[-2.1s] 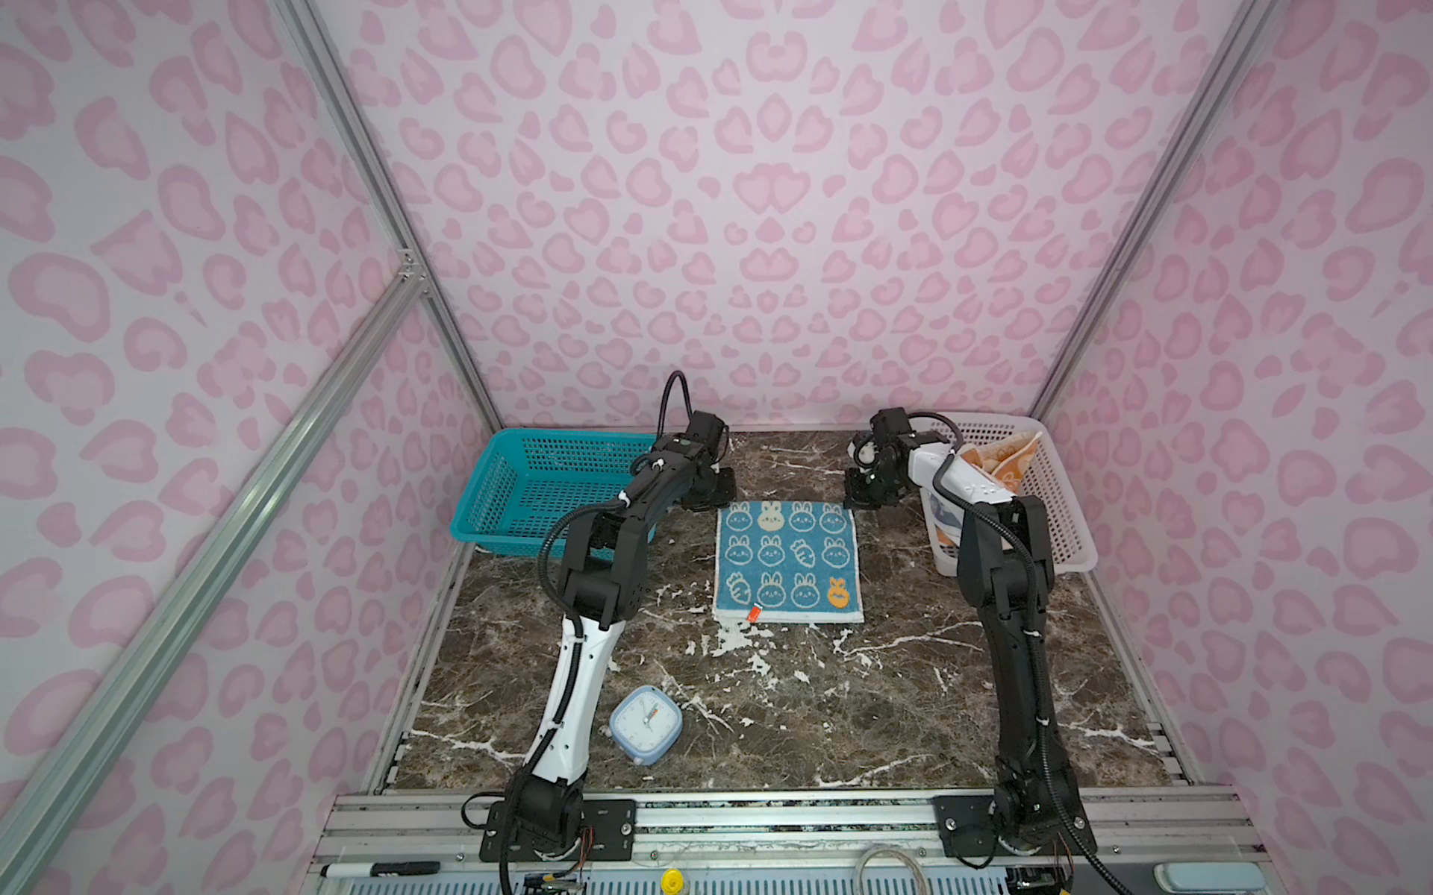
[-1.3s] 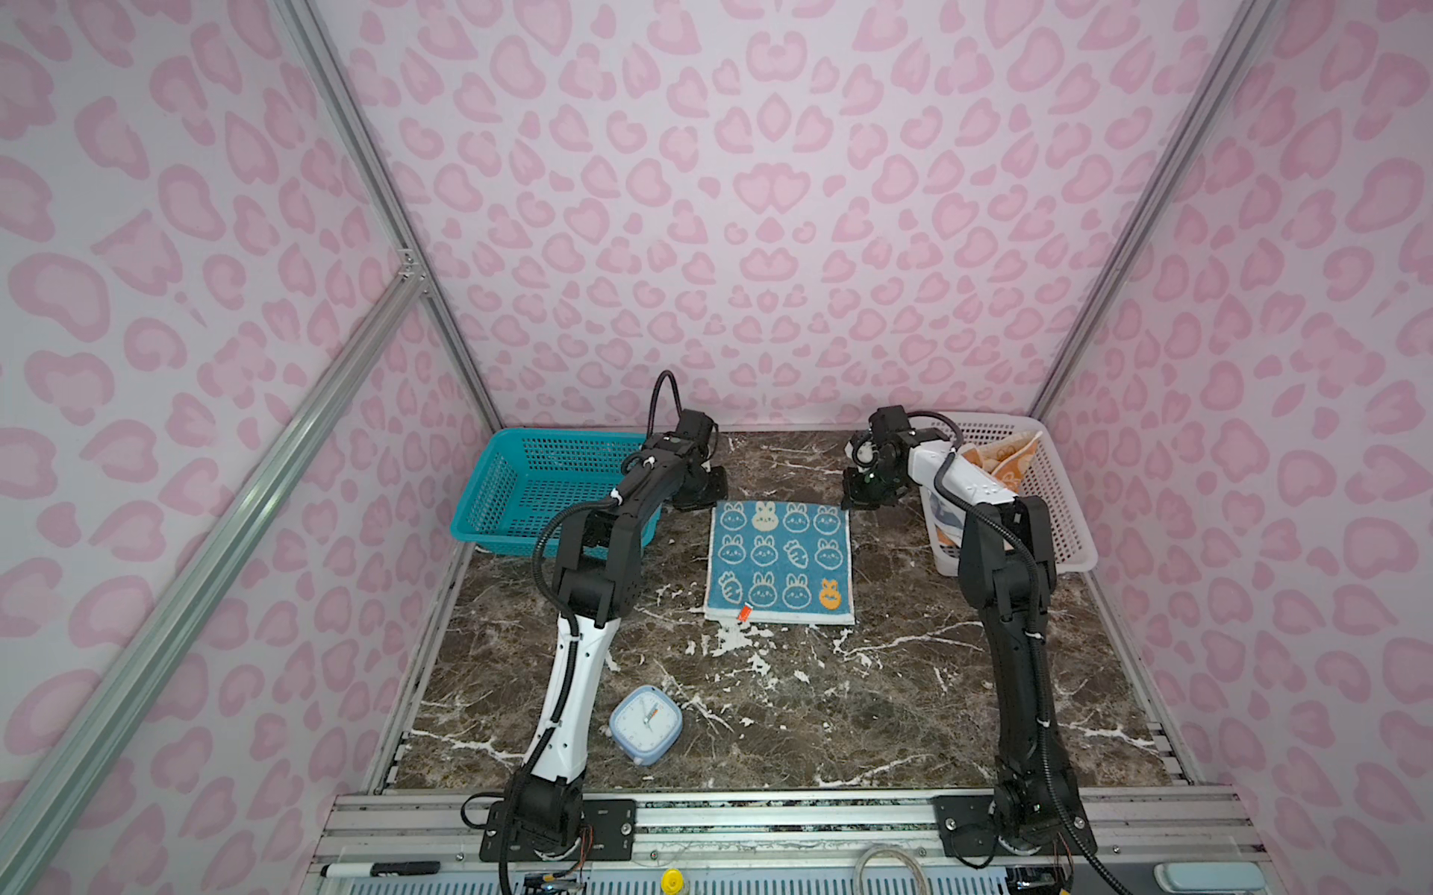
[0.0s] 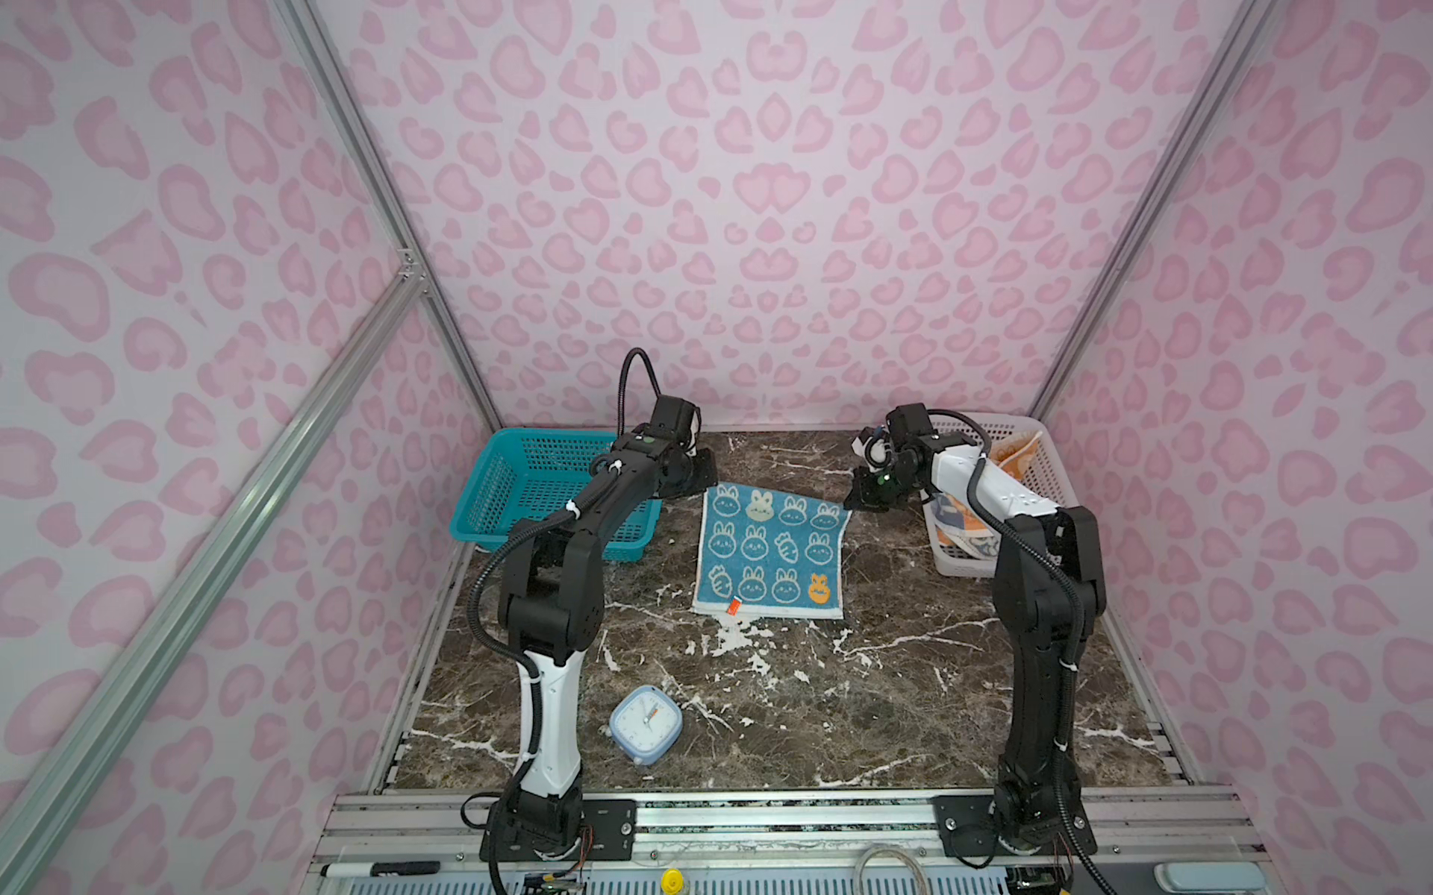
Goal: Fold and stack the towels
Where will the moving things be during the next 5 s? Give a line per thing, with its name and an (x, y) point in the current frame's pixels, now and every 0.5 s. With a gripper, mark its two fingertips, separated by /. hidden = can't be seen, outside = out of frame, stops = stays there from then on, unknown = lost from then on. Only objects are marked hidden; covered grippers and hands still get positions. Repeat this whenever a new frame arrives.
blue bunny-print towel: (770, 553) (770, 566) (770, 577) (768, 577) (793, 568) stops
robot's left gripper: (705, 482)/(706, 482) (700, 513)/(701, 513) (699, 545)/(700, 544) (703, 567)/(705, 567) (722, 557)/(723, 557) (721, 550)/(722, 549) (718, 574)/(719, 574) (717, 570)/(718, 570) (709, 583)/(733, 577) (735, 562)/(775, 544) (734, 591)/(775, 572)
robot's right gripper: (846, 506)/(847, 506) (843, 531)/(844, 531) (843, 561)/(844, 561) (838, 578)/(839, 578) (862, 565)/(863, 565) (865, 565)/(866, 565) (863, 581)/(864, 581) (868, 573)/(869, 573) (856, 587)/(873, 589) (819, 578)/(854, 589) (820, 584)/(853, 597)

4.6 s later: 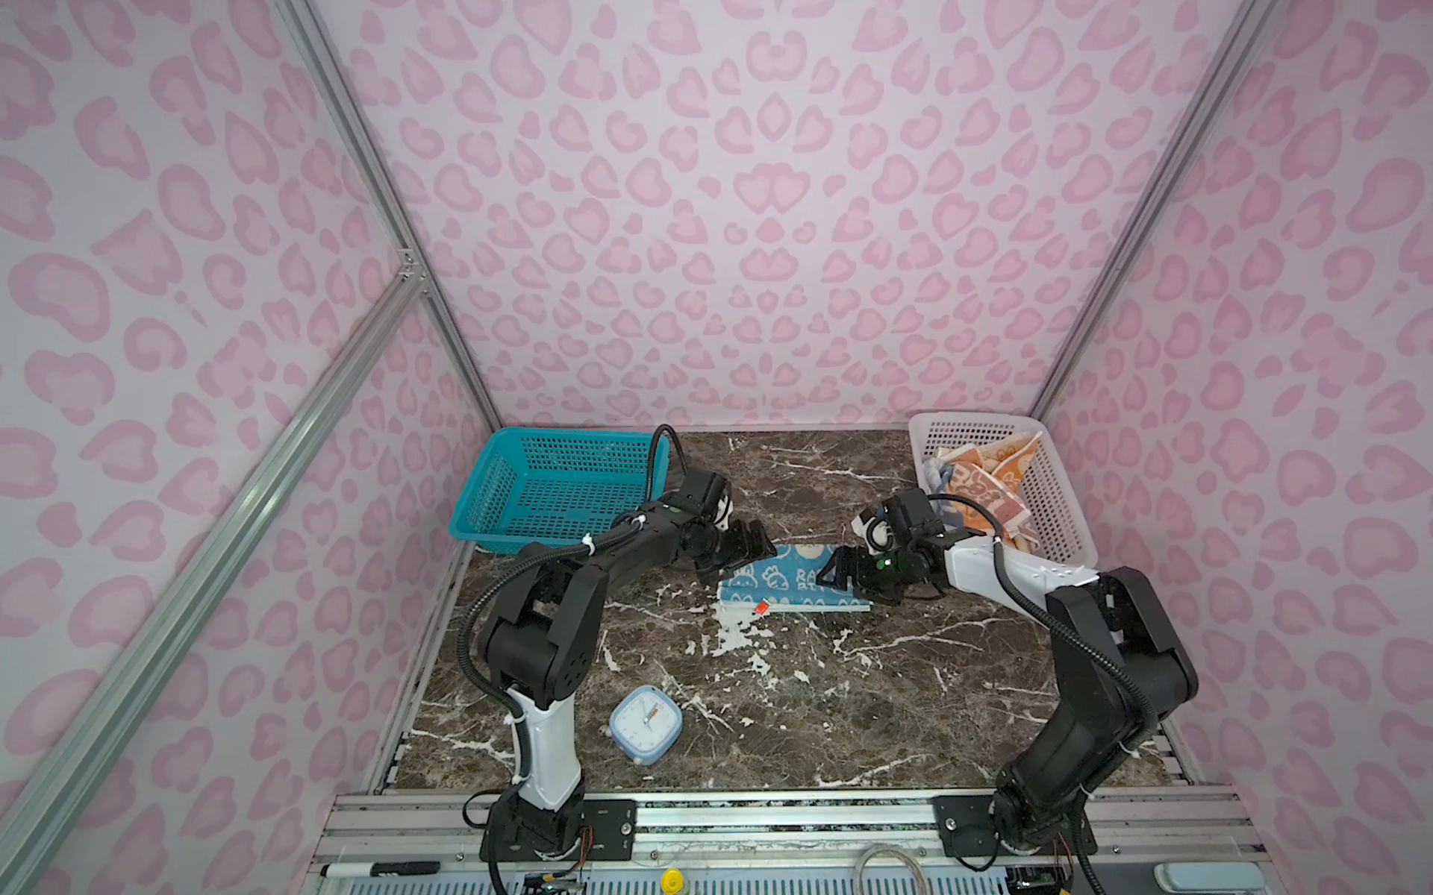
blue bunny-print towel: (795, 577) (795, 577) (797, 577) (797, 577) (772, 561) (737, 540) (702, 519) (662, 502) (643, 492) (617, 501) (596, 509)
robot's left gripper: (736, 574)/(776, 554) (730, 587)/(772, 570) (707, 584)/(756, 574) (721, 589)/(753, 584) (733, 589)/(735, 589) (705, 546)/(708, 546) (650, 504)/(653, 505) (605, 481)/(608, 482) (571, 480)/(573, 481) (554, 490)/(556, 491) (547, 502)/(549, 503)
robot's right gripper: (817, 581)/(851, 593) (820, 581)/(855, 595) (834, 572)/(876, 584) (825, 578)/(866, 588) (815, 575)/(855, 585) (814, 579)/(855, 588) (801, 555)/(844, 563) (782, 553)/(825, 558) (750, 536)/(792, 533) (732, 520)/(772, 515) (737, 527)/(778, 523)

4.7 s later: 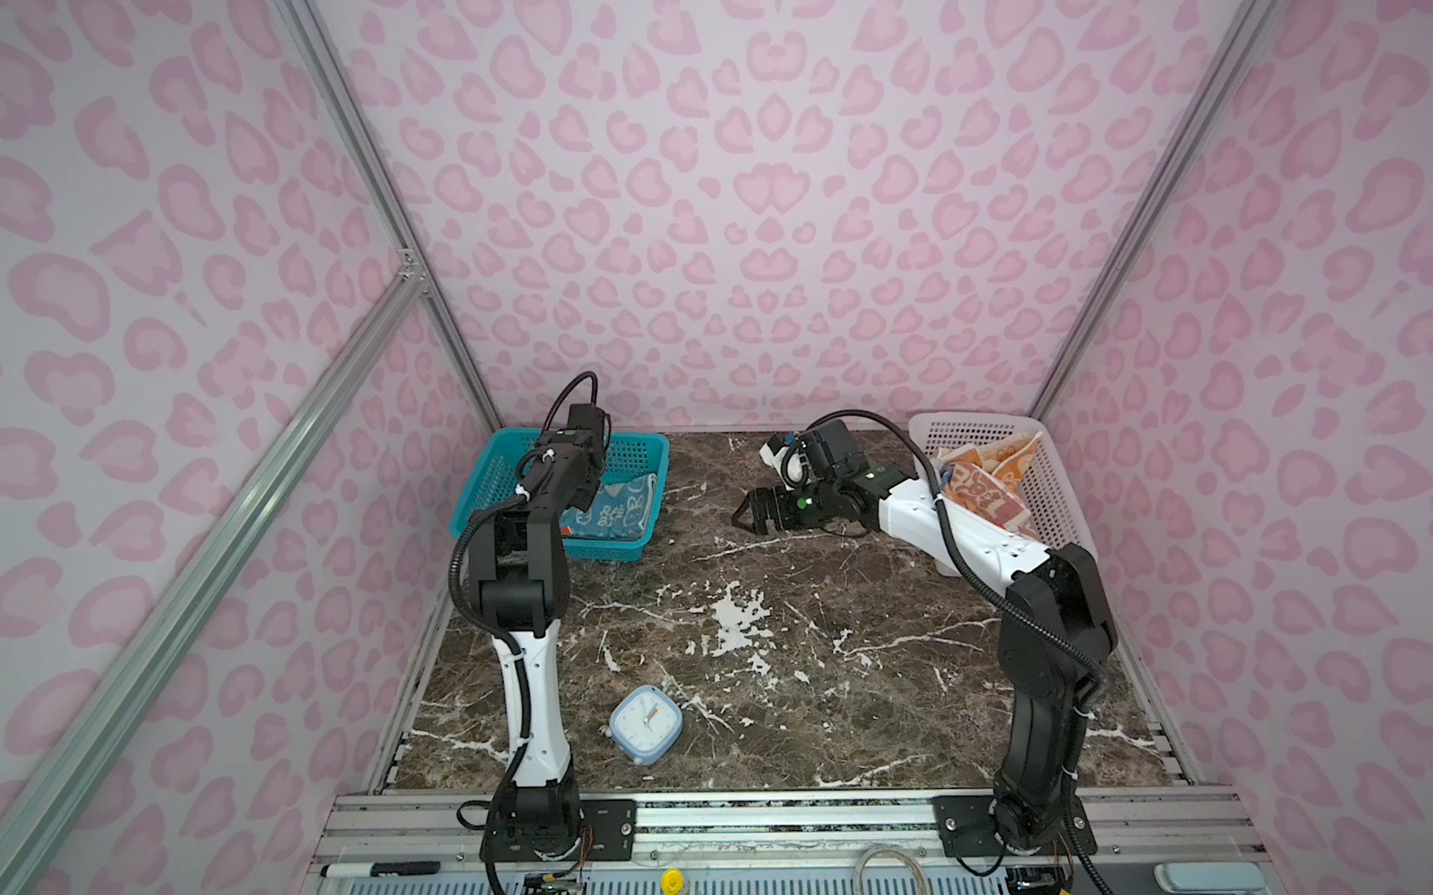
robot's left gripper: (552, 498)/(555, 499) (541, 501)/(543, 502) (531, 495)/(533, 496) (513, 485)/(549, 503) (520, 488)/(566, 507) (535, 490)/(581, 504) (526, 469)/(576, 482) (546, 450)/(596, 465) (611, 437)/(659, 458) (717, 411)/(762, 442) (832, 453)/(869, 495)
robot's right gripper: (733, 522)/(773, 517) (738, 526)/(780, 522) (740, 531)/(782, 528) (741, 532)/(782, 529) (742, 531)/(783, 528) (746, 537)/(786, 535) (746, 538)/(787, 537) (754, 527)/(796, 527) (803, 511)/(846, 515) (907, 492)/(955, 510) (961, 511)/(1001, 536)

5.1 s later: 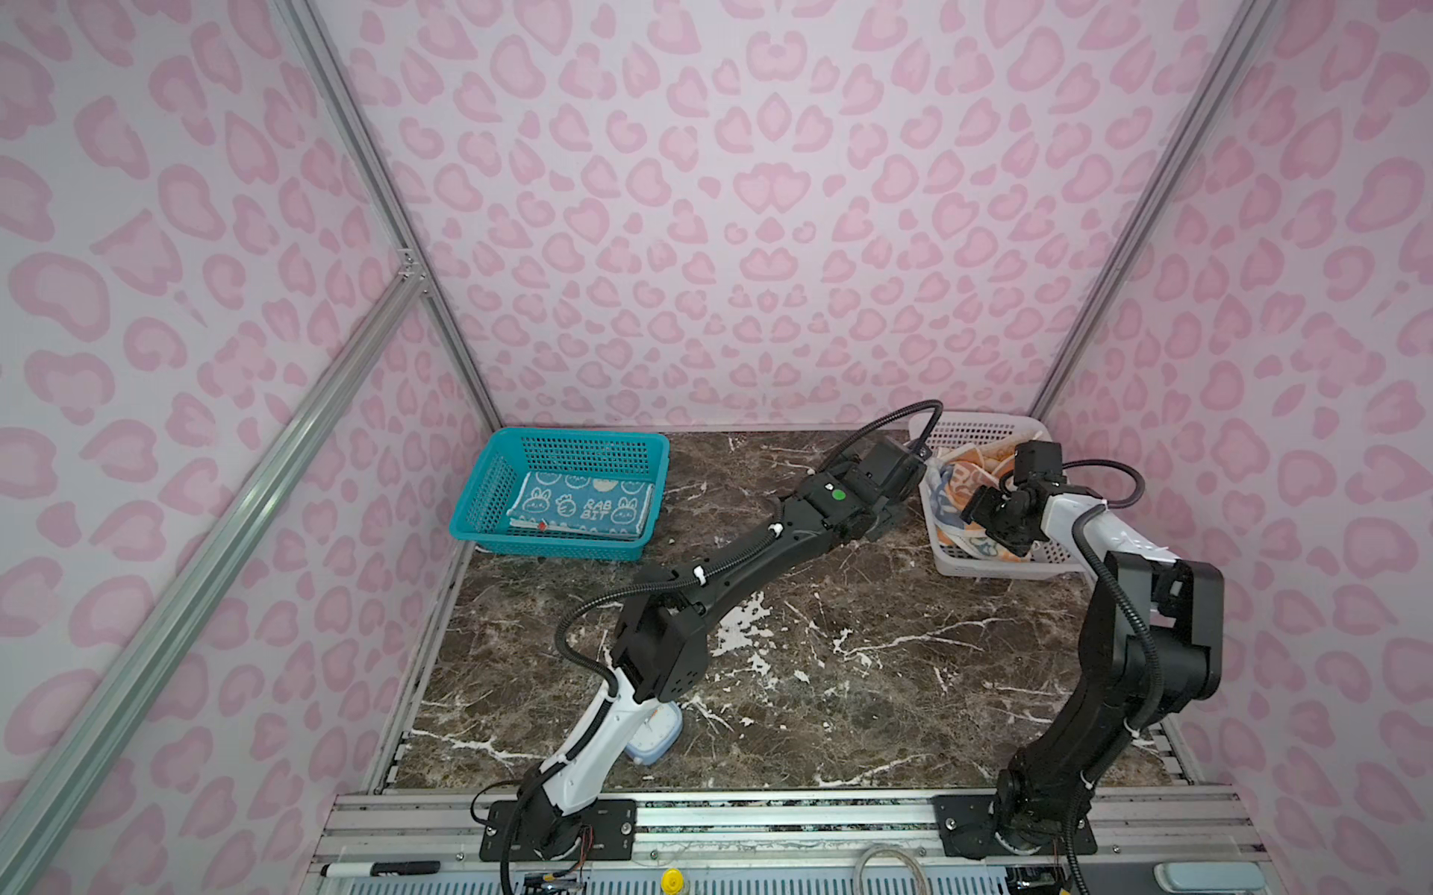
striped towel with RABBIT lettering: (976, 501) (968, 495) (943, 475) (878, 480) (835, 524) (835, 526) (831, 526) (802, 519) (798, 520) (775, 526) (777, 526)
robot's left gripper: (843, 460)/(880, 504) (842, 463)/(883, 503) (787, 490)/(836, 503) (733, 533)/(780, 531) (714, 429)/(770, 427) (724, 466)/(777, 465) (730, 479)/(782, 478) (721, 483)/(773, 482) (734, 499)/(785, 498) (747, 530)/(795, 530) (757, 539)/(790, 537)
robot's right gripper: (963, 515)/(997, 537) (973, 512)/(975, 513) (944, 424)/(946, 425) (849, 344)/(851, 344) (857, 469)/(871, 474) (851, 512)/(883, 522) (848, 544)/(871, 549) (816, 497)/(846, 507) (841, 531)/(853, 534) (839, 526)/(865, 535) (849, 544)/(877, 555)

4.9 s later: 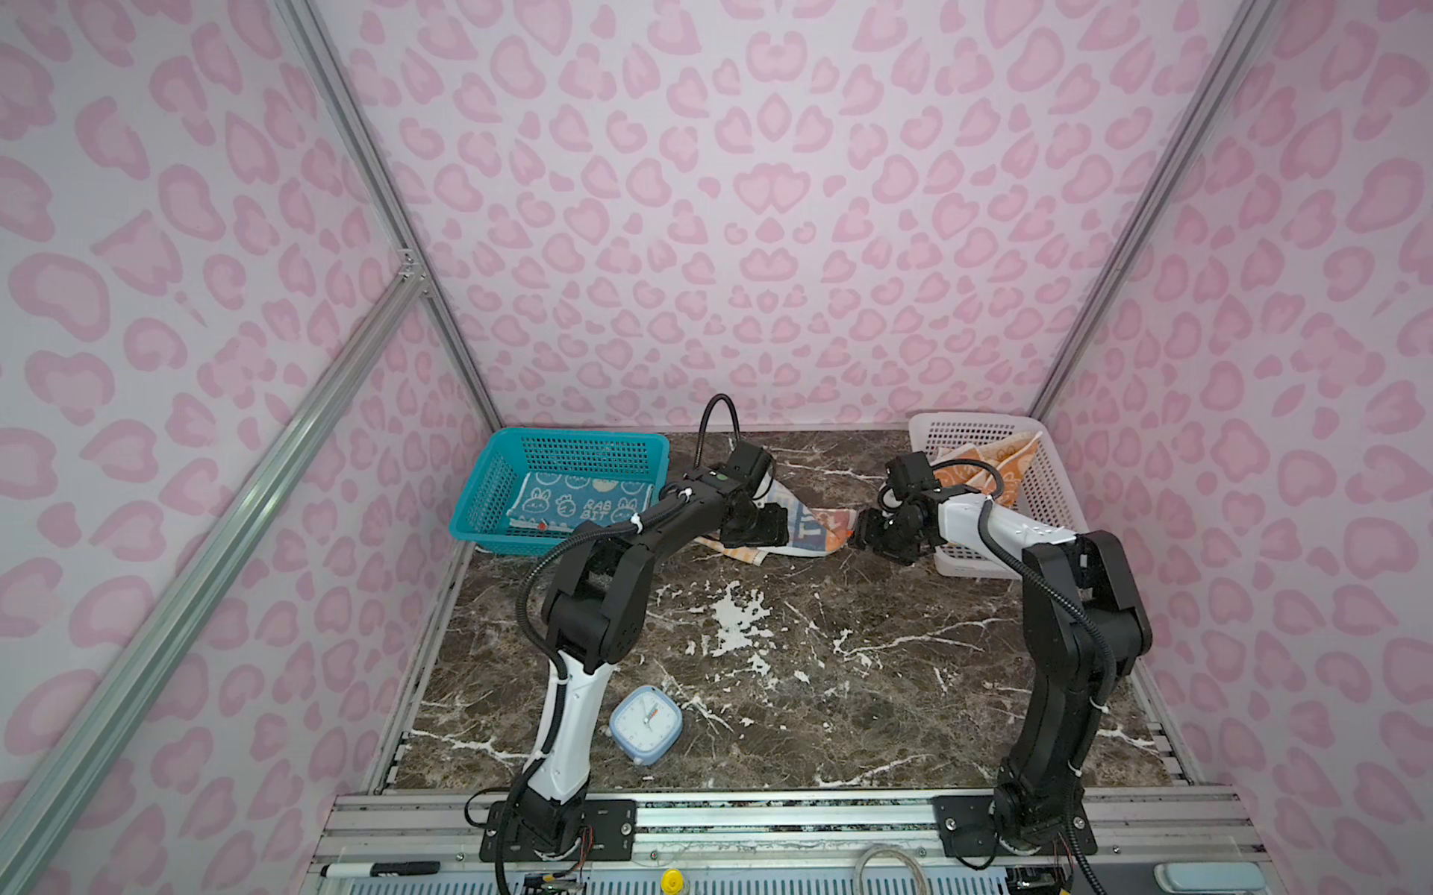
striped towel with RABBIT lettering: (777, 526) (777, 526) (777, 526) (777, 526) (773, 526) (768, 526) (774, 507) (793, 473) (804, 459) (812, 464) (799, 526)
robot's left gripper: (755, 541)/(789, 539) (758, 538)/(782, 537) (762, 546)/(779, 545) (769, 535)/(771, 535) (764, 528)/(766, 528) (761, 529)/(763, 529) (754, 485)/(756, 485) (739, 412)/(741, 411) (727, 386)/(729, 386) (726, 370)/(729, 370) (728, 418)/(731, 417)
robot's right gripper: (849, 543)/(877, 553) (850, 545)/(878, 555) (851, 546)/(878, 557) (856, 531)/(882, 543) (837, 516)/(861, 527) (837, 524)/(842, 526) (856, 476)/(857, 477) (866, 421)/(867, 421) (894, 390)/(896, 390) (931, 359)/(932, 359) (868, 413)/(870, 413)

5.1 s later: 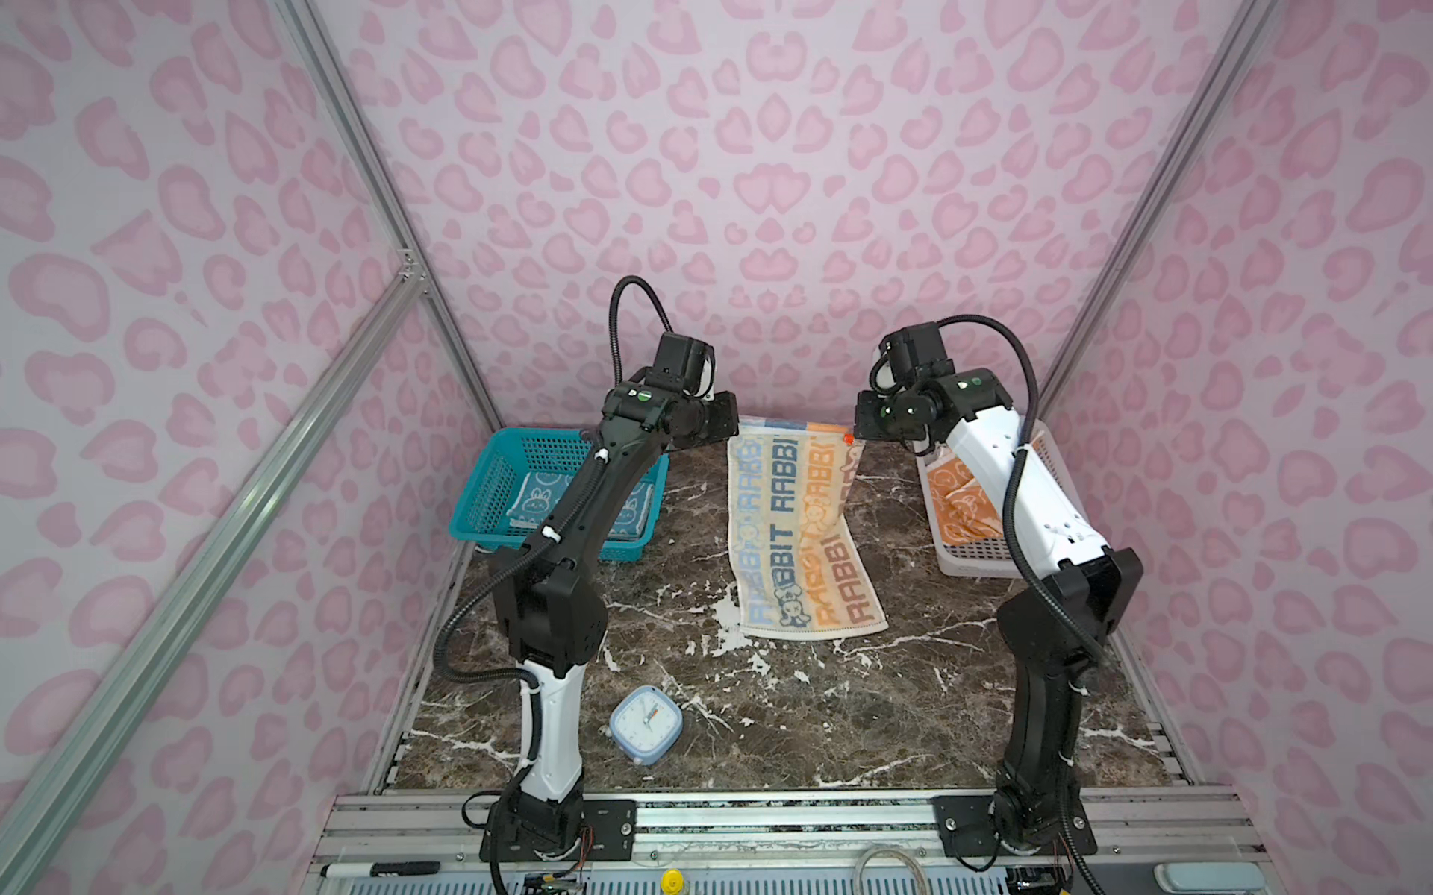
striped towel with RABBIT lettering: (797, 535) (797, 549) (797, 559) (797, 564) (799, 566) (799, 566) (800, 567) (805, 571) (807, 574) (807, 572) (802, 558)
robot's left gripper: (730, 425)/(732, 424) (732, 460)/(734, 460) (728, 522)/(730, 522) (721, 565)/(723, 565) (725, 572)/(727, 572) (725, 572)/(728, 572) (727, 560)/(729, 560) (732, 598)/(734, 598) (730, 606)/(732, 606) (733, 619)/(735, 619) (735, 590)/(737, 590)
robot's right gripper: (866, 422)/(868, 422) (858, 462)/(859, 463) (855, 532)/(856, 532) (853, 584)/(859, 585) (852, 593)/(871, 597) (843, 594)/(855, 597) (854, 584)/(856, 585) (868, 615)/(869, 616) (871, 610)/(873, 610) (873, 624)/(874, 624) (865, 583)/(866, 584)

